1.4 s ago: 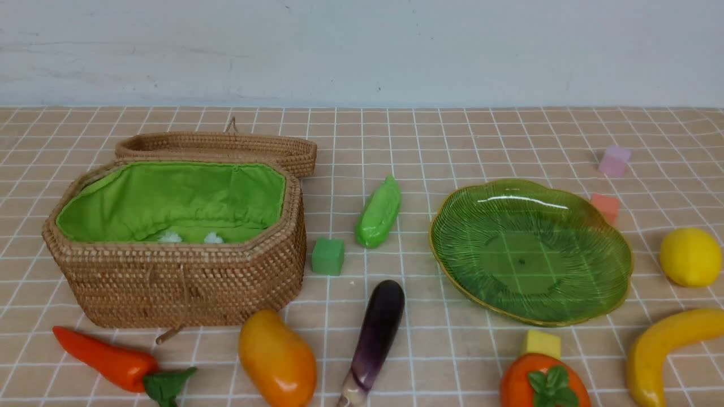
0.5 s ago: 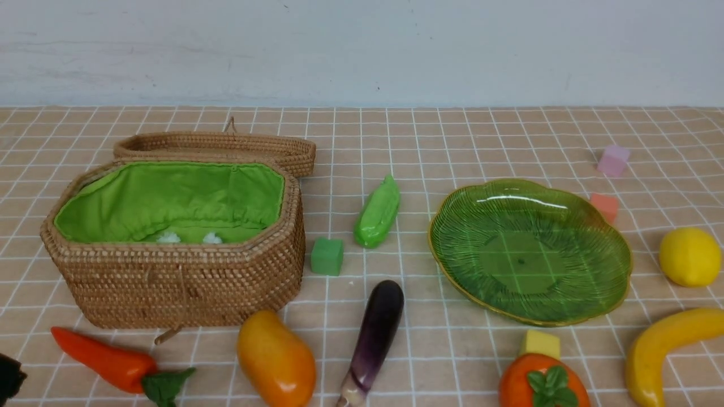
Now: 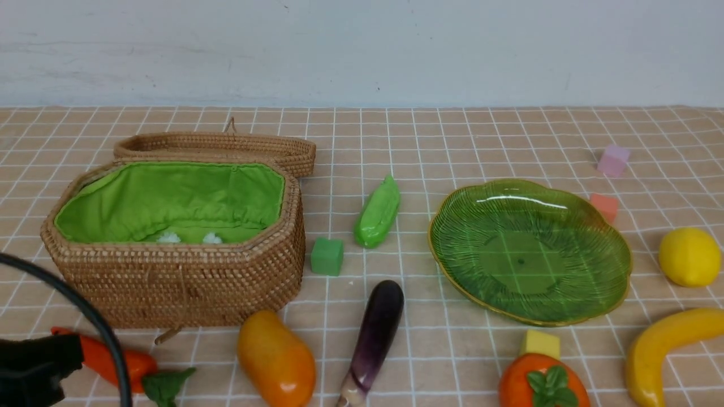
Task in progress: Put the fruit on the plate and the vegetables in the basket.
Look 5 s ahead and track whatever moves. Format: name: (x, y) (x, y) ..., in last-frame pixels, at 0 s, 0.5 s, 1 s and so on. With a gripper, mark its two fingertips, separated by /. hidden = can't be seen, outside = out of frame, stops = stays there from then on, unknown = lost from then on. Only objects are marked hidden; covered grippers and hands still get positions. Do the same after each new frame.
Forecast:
orange-red carrot with green leaves: (122, 365) (122, 365) (122, 365) (122, 365) (113, 369) (113, 336) (148, 239) (195, 235) (206, 246) hidden hidden
robot's left gripper: (73, 353)/(73, 353) (94, 398)/(94, 398) outside (107, 357)/(111, 379) (136, 356)/(121, 405) (119, 364)/(110, 403) (179, 142)/(187, 183) (189, 148)/(207, 206) (247, 339)/(256, 352) (273, 341)/(260, 393) (300, 341)/(273, 398)

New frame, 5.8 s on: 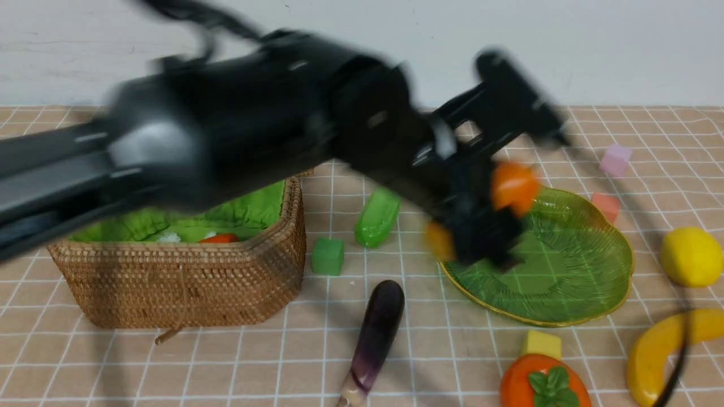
orange mango: (484, 213) (513, 243) (542, 263) (567, 278) (572, 280) (577, 282) stops
purple eggplant: (374, 341) (374, 341) (374, 341) (363, 329) (304, 266) (246, 203) (211, 208) (183, 228) stops
green cucumber: (378, 213) hidden hidden hidden hidden (378, 213) (378, 213) (378, 213) (378, 213) (323, 215) (255, 218)
robot's left gripper: (482, 196)/(514, 243) (524, 236)/(555, 271) (471, 222)/(513, 248) (364, 311)/(404, 341) (357, 328)/(385, 352) (283, 202)/(301, 245) (169, 147)/(177, 200) (292, 162)/(304, 169) (375, 181)/(411, 202) (363, 215)/(390, 230) (220, 130)/(239, 163)

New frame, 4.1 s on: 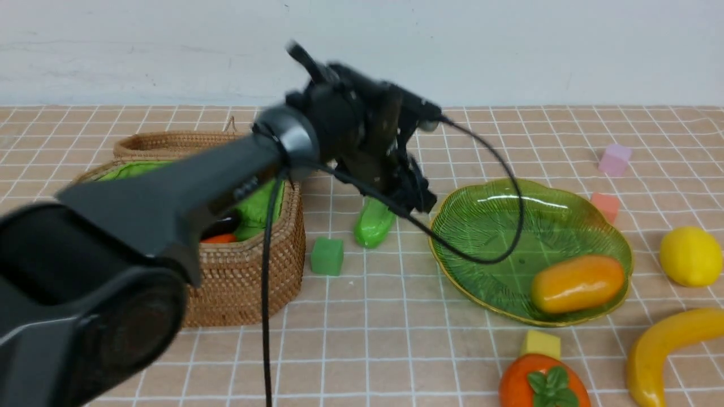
green cucumber: (378, 213) (310, 216) (241, 219) (187, 222) hidden hidden hidden hidden hidden hidden hidden
orange persimmon: (545, 390) (545, 390) (545, 390) (545, 390) (545, 390) (545, 390) (508, 386) (523, 321) (517, 246) (531, 235) (545, 223)
robot's left gripper: (371, 188)/(407, 209) (361, 201)/(389, 215) (175, 146)/(189, 181) (160, 148)/(194, 195) (193, 254)/(193, 254) outside outside outside (145, 369)/(145, 369) (145, 369)/(145, 369) (146, 377)/(146, 378)
robot's right gripper: outside outside outside outside (646, 335)/(651, 334) (581, 369)/(614, 364) (488, 393)/(540, 401) (496, 325)/(543, 328) (491, 232)/(541, 230) (702, 279)/outside (653, 324)/(707, 354)

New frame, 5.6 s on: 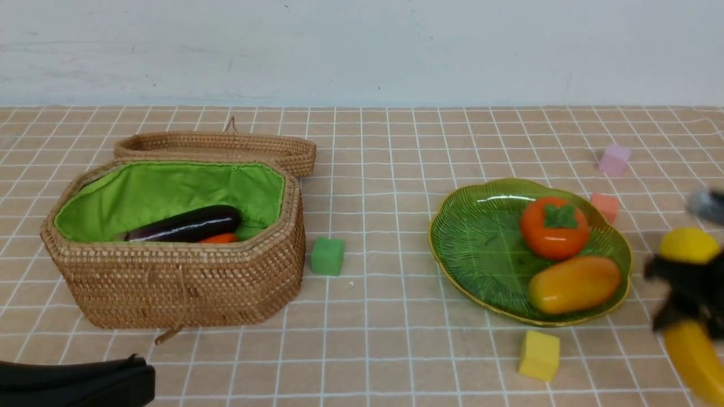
yellow banana: (693, 340) (521, 237) (505, 251) (490, 254) (490, 255) (490, 255) (485, 253) stops
yellow lemon: (691, 257) (691, 257) (691, 257) (696, 256) (639, 213) (529, 221) (521, 251) (514, 255) stops
robot's left gripper: (146, 379)/(147, 381) (146, 370)/(148, 372) (146, 367)/(148, 370) (145, 370)/(148, 374) (133, 383)/(137, 387) (134, 379)/(137, 383) (119, 361)/(123, 366) (44, 394)/(47, 399) outside outside outside
robot's right gripper: (655, 328)/(688, 340) (480, 215)/(509, 221) (594, 193)/(644, 197) (668, 248)/(723, 265) (665, 235)/(717, 248) (499, 222)/(542, 226) (527, 179)/(577, 182) (706, 267)/(711, 267) outside outside outside

